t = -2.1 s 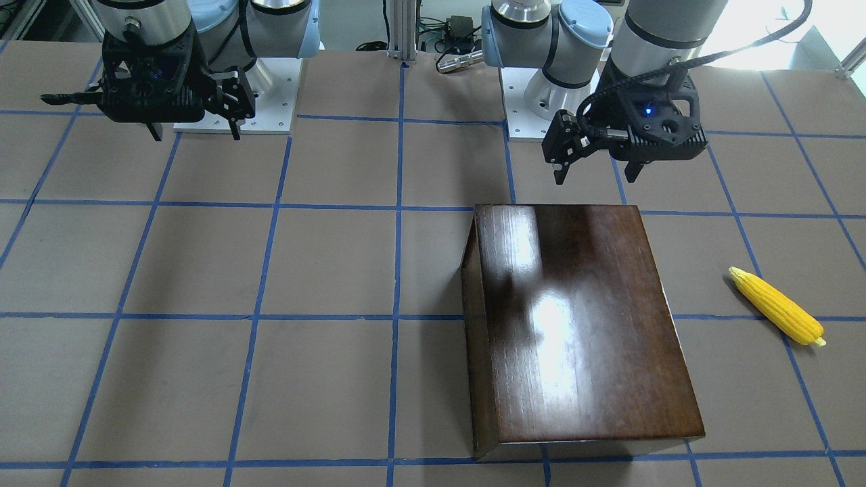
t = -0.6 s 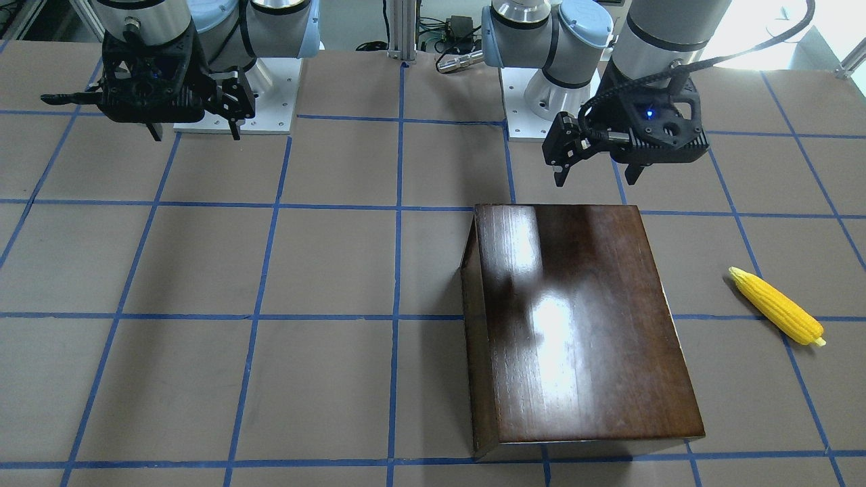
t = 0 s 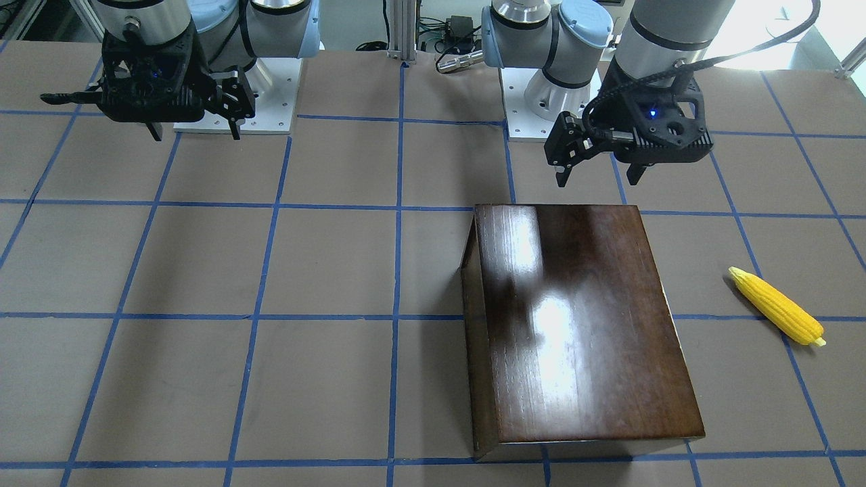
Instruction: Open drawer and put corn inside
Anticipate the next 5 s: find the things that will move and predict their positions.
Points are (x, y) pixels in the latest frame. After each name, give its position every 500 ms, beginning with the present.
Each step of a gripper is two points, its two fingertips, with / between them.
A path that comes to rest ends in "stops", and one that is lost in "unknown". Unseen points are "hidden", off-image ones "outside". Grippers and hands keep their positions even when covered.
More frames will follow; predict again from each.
robot's left gripper: (630, 183)/(565, 185) (684, 199)/(621, 207) (778, 213)/(719, 223) (805, 239)/(750, 247) (786, 281)/(737, 277) (751, 307)/(710, 298) (726, 319)/(692, 311) (709, 324)/(675, 317) (702, 327)/(669, 320) (692, 332)/(659, 323) (686, 334)/(653, 326)

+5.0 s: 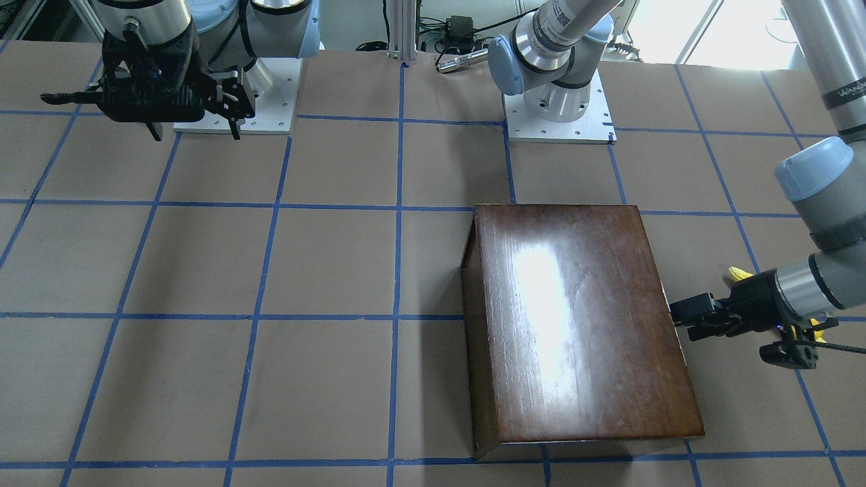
wooden drawer with pale interior: hidden hidden (620, 326) (630, 326) (649, 326) (669, 326) (677, 326) (684, 326) stops
robot's left gripper: (686, 334)/(654, 326) (683, 336)/(651, 329) (689, 338)/(657, 331) (705, 335)/(673, 329) (726, 327)/(695, 324) (740, 323)/(711, 321) (751, 317)/(722, 316) (761, 312)/(731, 312) (778, 306)/(745, 305) (805, 279)/(766, 277) (838, 261)/(790, 264)

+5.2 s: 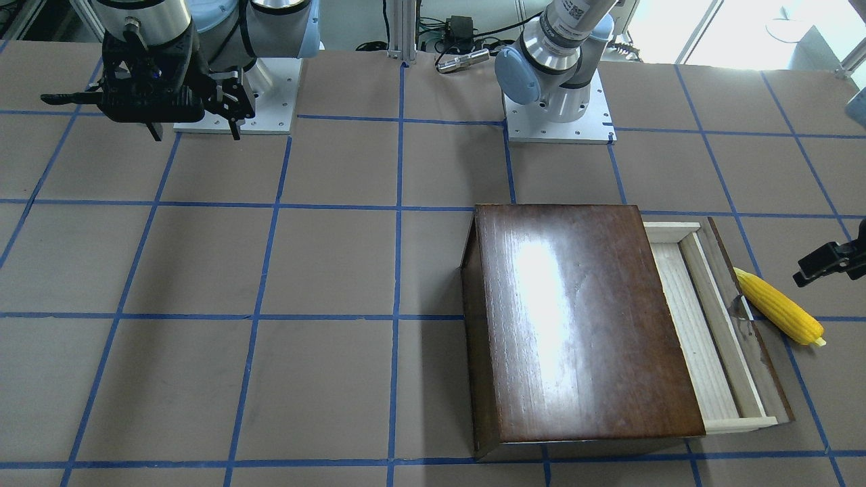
yellow corn cob: (777, 306) (777, 306) (779, 303) (781, 299) (780, 298) (779, 298) (792, 288) (819, 270) (805, 262) (792, 253) (762, 259)
robot's left gripper: (846, 273)/(798, 280) (838, 297)/(794, 303) (823, 318)/(779, 319) (805, 323)/(764, 323) (798, 323)/(759, 322) (783, 323)/(763, 323) (793, 321)/(774, 321) (824, 298)/(804, 298) (833, 269)/(830, 269) (804, 279)/(801, 279) (741, 306)/(738, 306)

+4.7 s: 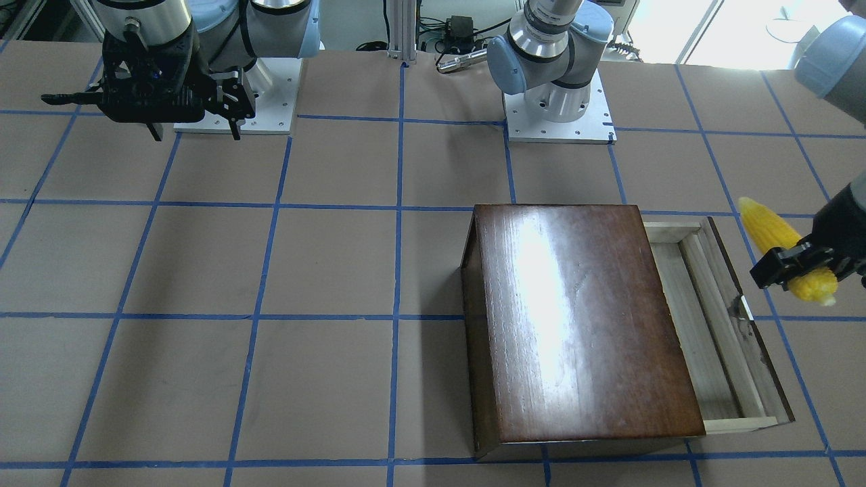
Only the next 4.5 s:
yellow corn cob: (786, 250) (746, 265) (733, 275) (723, 285) (707, 308) (700, 321) stops
robot's left gripper: (777, 291)/(774, 292) (729, 310)/(726, 310) (712, 320)/(709, 320) (721, 322)/(701, 324) (751, 312)/(696, 316) (745, 269)/(685, 271) (732, 218)/(667, 217) (661, 220)/(595, 216) (612, 218)/(546, 211) (613, 209)/(547, 202)

